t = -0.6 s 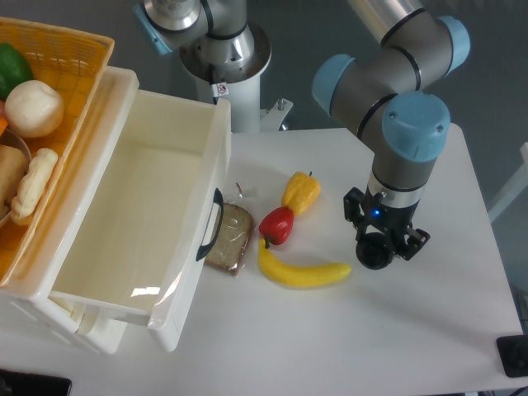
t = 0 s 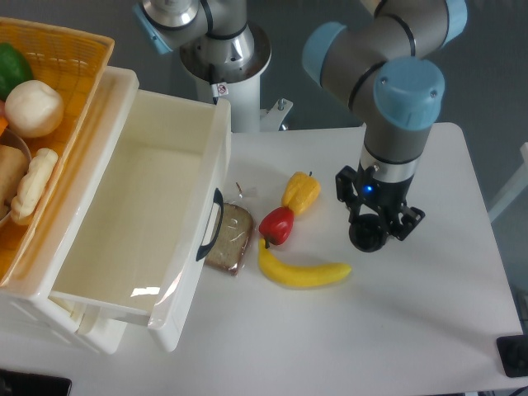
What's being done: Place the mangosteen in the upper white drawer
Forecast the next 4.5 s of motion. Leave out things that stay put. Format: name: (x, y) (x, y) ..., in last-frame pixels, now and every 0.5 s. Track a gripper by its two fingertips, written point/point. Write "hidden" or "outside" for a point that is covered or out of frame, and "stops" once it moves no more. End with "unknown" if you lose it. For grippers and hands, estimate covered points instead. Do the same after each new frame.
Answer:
dark round mangosteen: (367, 233) (309, 211) (251, 190) (209, 187) (181, 186) (156, 188) (147, 198) (136, 238) (111, 276) (109, 284)
gripper: (371, 232)/(371, 232) (320, 202)/(320, 202) (254, 186)/(254, 186) (204, 178)/(204, 178) (186, 183)/(186, 183) (156, 183)/(156, 183) (154, 190)/(148, 183) (164, 212)/(133, 170) (175, 213)/(142, 172) (276, 211)/(229, 180)

